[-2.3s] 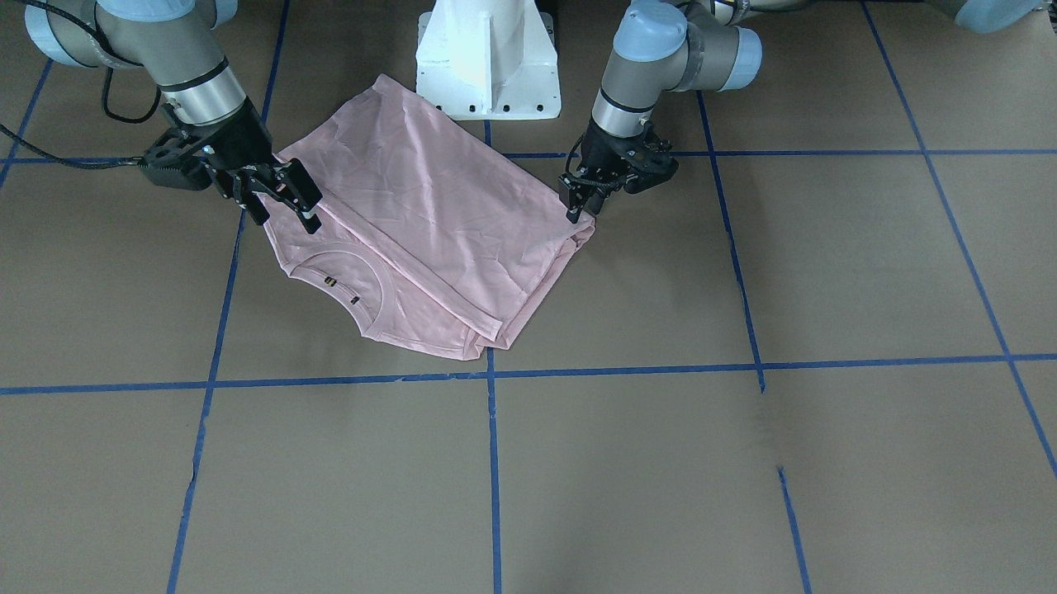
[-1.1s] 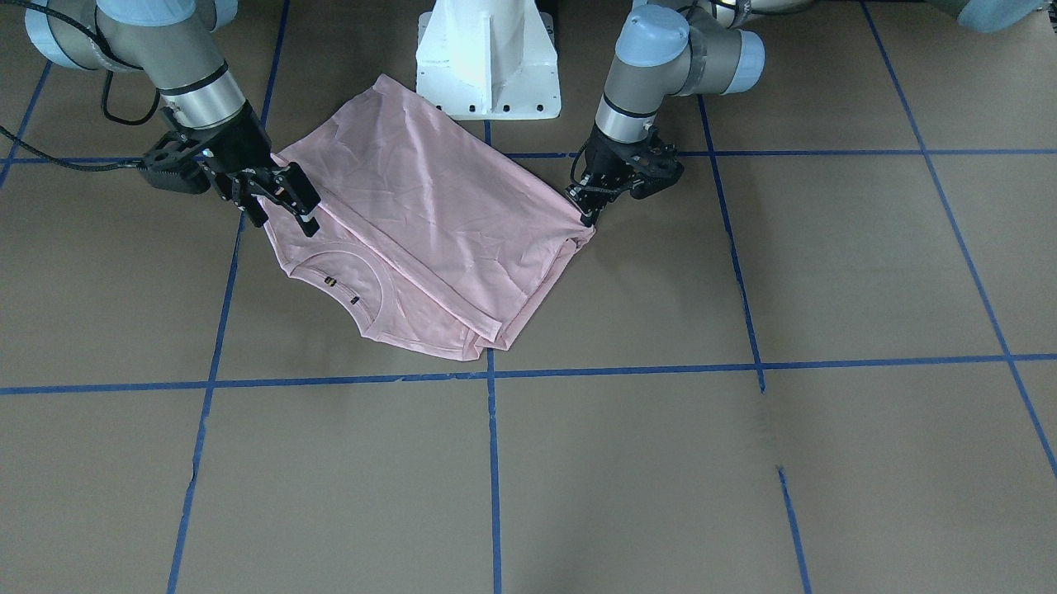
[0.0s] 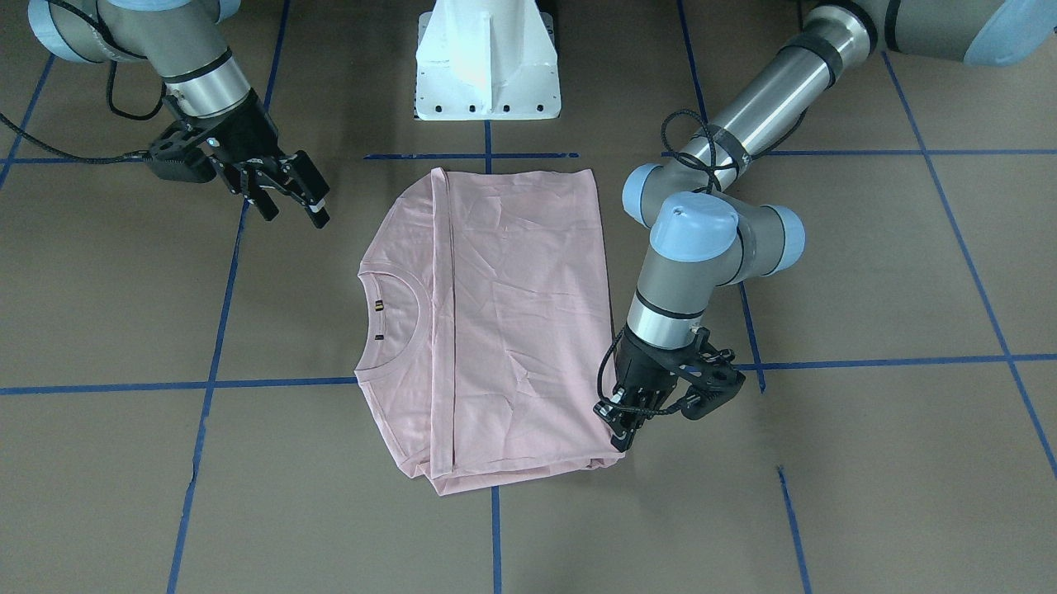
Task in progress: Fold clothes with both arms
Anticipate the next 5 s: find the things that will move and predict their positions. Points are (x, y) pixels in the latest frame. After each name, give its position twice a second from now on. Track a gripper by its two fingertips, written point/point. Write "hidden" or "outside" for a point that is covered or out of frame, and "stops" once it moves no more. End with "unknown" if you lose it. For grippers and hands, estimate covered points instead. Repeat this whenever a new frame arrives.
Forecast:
robot's left gripper: (621, 447)/(617, 449) (638, 400)/(627, 404) (641, 395)/(630, 399) (641, 394)/(630, 398) (642, 394)/(630, 398) (641, 392)/(630, 396) (642, 392)/(631, 396) (644, 376)/(633, 379) (632, 268)/(620, 272) (600, 193)/(585, 200) (593, 176)/(577, 183)
robot's right gripper: (341, 219)/(296, 212) (418, 188)/(380, 176) (455, 187)/(420, 173) (452, 188)/(419, 174) (444, 189)/(416, 175) (442, 192)/(416, 179) (434, 188)/(428, 185) (434, 183)/(434, 183) (429, 171)/(429, 171) stops

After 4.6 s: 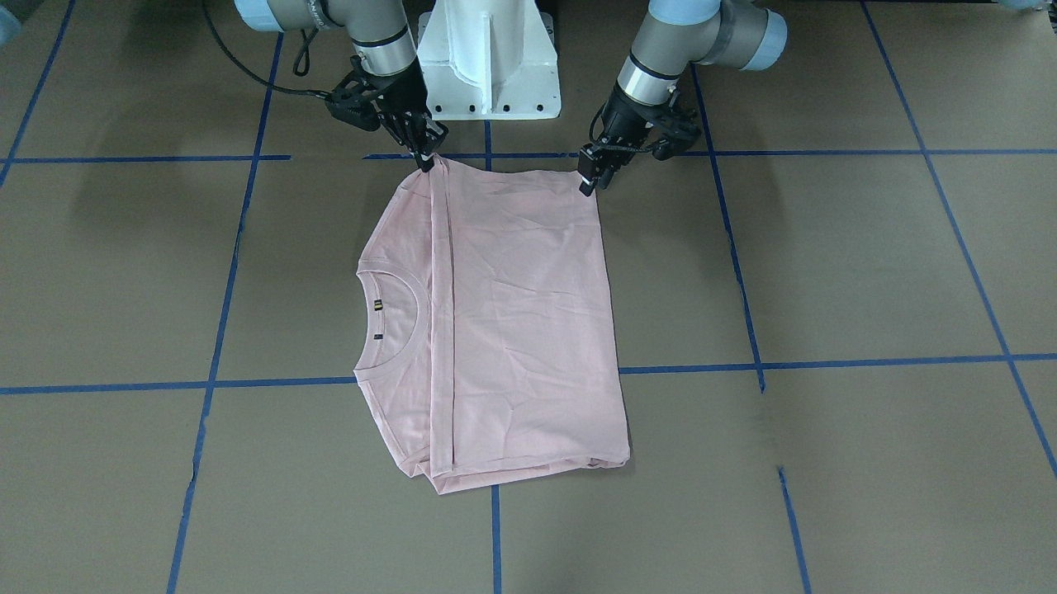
pink T-shirt: (492, 327) (492, 327) (492, 327) (492, 327) (492, 325) (490, 319) (489, 314) (488, 310) (486, 306) (489, 317) (491, 324)
robot's left gripper: (598, 189)/(583, 196) (593, 175)/(577, 182) (593, 174)/(577, 181) (592, 172)/(576, 179) (586, 171)/(577, 176) (579, 169)/(578, 169) (571, 116)/(571, 116) (575, 129)/(574, 129) (604, 245)/(604, 245) (613, 303)/(613, 303) (629, 349)/(628, 350)
robot's right gripper: (427, 169)/(427, 169) (427, 169)/(427, 169) (428, 168)/(428, 168) (428, 168)/(428, 168) (428, 168)/(428, 168) (427, 169)/(427, 169) (410, 138)/(410, 138) (401, 148)/(401, 148) (409, 263)/(409, 262) (427, 331)/(427, 331) (426, 381)/(426, 380)

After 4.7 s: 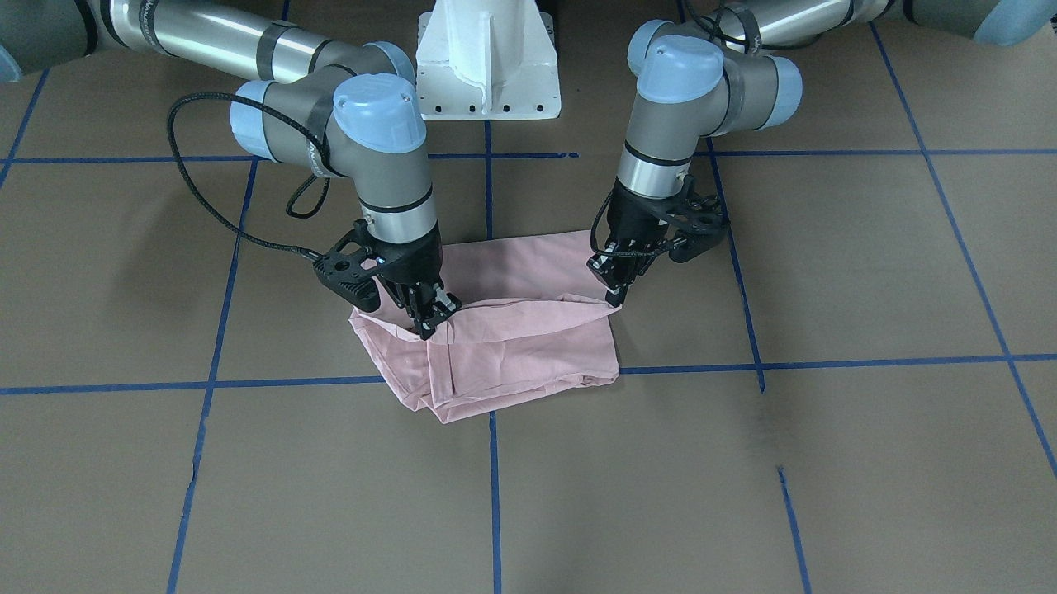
robot's left gripper: (613, 309)/(613, 309) (662, 387)/(651, 392) (720, 390)/(672, 406) (902, 377)/(841, 372) outside outside outside outside outside outside outside
robot's right gripper: (426, 342)/(426, 342) (428, 431)/(418, 425) (378, 477)/(326, 454) (115, 497)/(49, 482) outside outside outside outside stops

